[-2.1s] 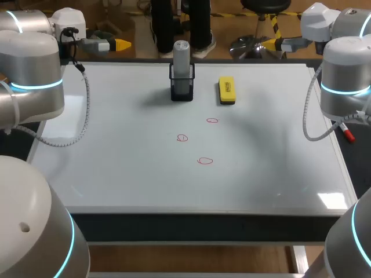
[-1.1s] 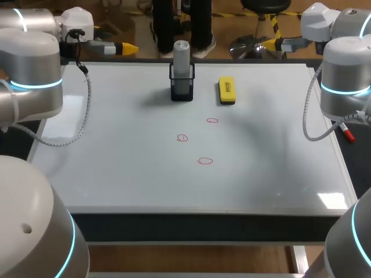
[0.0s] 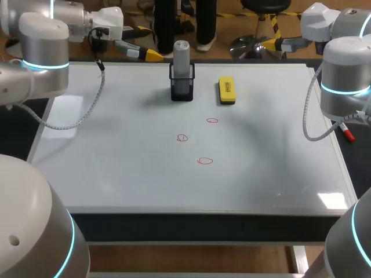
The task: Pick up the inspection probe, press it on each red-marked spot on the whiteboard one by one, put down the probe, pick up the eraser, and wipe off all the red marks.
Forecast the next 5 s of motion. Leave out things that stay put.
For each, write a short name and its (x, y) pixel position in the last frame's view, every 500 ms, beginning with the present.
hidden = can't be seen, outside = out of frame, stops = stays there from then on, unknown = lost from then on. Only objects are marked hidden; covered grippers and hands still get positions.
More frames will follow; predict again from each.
gray cylindrical inspection probe: (181, 68) (181, 68) (181, 68) (181, 68) (181, 68) (181, 68) (182, 59) (183, 51) (180, 42) (170, 30) (141, 31)
robot's left gripper: (157, 43) (167, 47) (175, 51) (183, 53) (185, 56) (186, 57) (185, 53) (187, 44) (184, 33) (172, 21) (144, 24)

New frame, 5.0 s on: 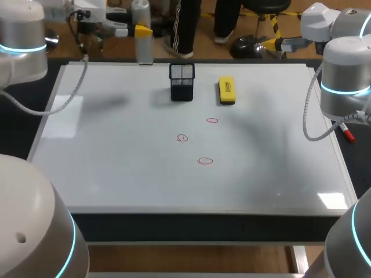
gray cylindrical inspection probe: (143, 31) (123, 43) (117, 48) (111, 53) stops
robot's left gripper: (146, 23) (126, 35) (116, 45) stops
robot's right gripper: (281, 31) (281, 31) (281, 31) (281, 31) (270, 41) (261, 51) (249, 58) (249, 58) (244, 59) (243, 63) (239, 73)

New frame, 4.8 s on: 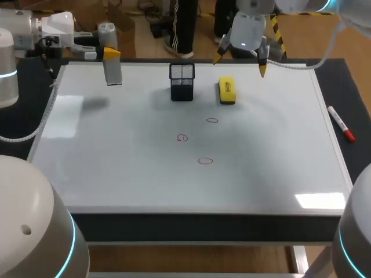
yellow whiteboard eraser: (227, 90) (227, 90) (227, 90) (227, 90) (227, 90) (229, 89) (235, 86) (249, 84) (276, 93) (293, 100) (296, 100)
robot's right gripper: (239, 70) (238, 75) (237, 79) (233, 87) (233, 90) (232, 88) (230, 89) (250, 83) (281, 90) (298, 99) (298, 99)

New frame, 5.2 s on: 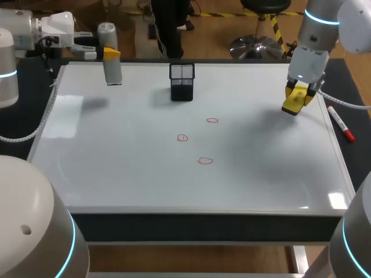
gray cylindrical inspection probe: (110, 54) (122, 67) (137, 87) (158, 104) (173, 111) (179, 113) (182, 114) (181, 114) (182, 114) (180, 111) (162, 108)
robot's left gripper: (113, 45) (125, 58) (141, 78) (165, 97) (178, 103) (184, 106) (187, 106) (186, 106) (187, 106) (186, 105) (169, 99)

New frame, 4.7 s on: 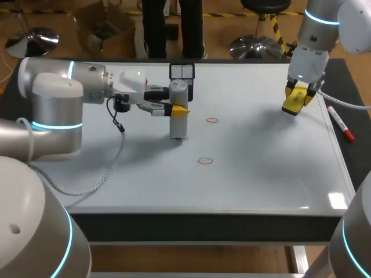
gray cylindrical inspection probe: (179, 109) (151, 108) (118, 116) (89, 123) (79, 126) stops
yellow whiteboard eraser: (296, 100) (296, 100) (296, 100) (296, 100) (295, 101) (272, 109) (233, 120) (199, 126) (179, 128) (172, 130) (176, 131)
robot's left gripper: (183, 101) (155, 99) (120, 106) (89, 114) (82, 116) stops
robot's right gripper: (298, 99) (298, 99) (298, 99) (298, 99) (298, 99) (274, 108) (233, 120) (198, 125) (178, 126) (171, 129) (173, 130)

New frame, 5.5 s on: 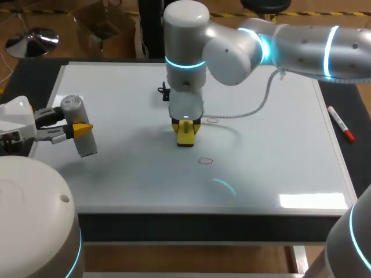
yellow whiteboard eraser: (186, 131) (184, 129) (181, 128) (174, 134) (181, 134) (192, 133) (189, 128) (177, 130) (176, 132) (185, 132) (195, 131)
robot's right gripper: (187, 130) (192, 128) (180, 126) (172, 132) (181, 132) (192, 132) (192, 126) (175, 127) (173, 132) (186, 131) (199, 129)

